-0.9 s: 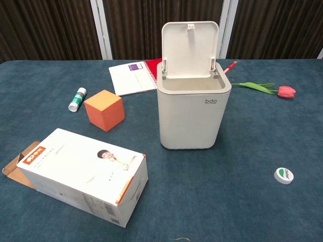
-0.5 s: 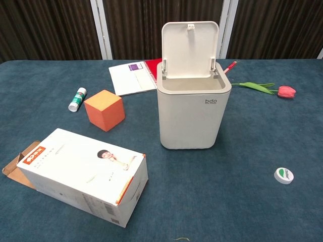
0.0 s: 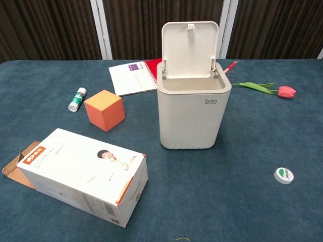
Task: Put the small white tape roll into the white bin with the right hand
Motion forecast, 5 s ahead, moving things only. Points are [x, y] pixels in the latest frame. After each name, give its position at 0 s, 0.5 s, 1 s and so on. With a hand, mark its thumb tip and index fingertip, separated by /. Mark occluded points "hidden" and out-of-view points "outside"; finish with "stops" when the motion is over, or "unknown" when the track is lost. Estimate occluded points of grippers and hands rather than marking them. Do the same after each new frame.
small white cap with green logo: [284, 175] [284, 175] [284, 175] [284, 175] [284, 175] [287, 174] [297, 121] [265, 83] [235, 77] [219, 78] hidden
robot hand: outside outside [302, 181]/[278, 153] [293, 186]/[275, 163] [288, 186]/[274, 167] [290, 183]/[280, 167] [298, 131]/[293, 110] [266, 93]/[261, 72] [238, 86]/[230, 63] [243, 74]/[233, 44] [275, 58]/[263, 20]

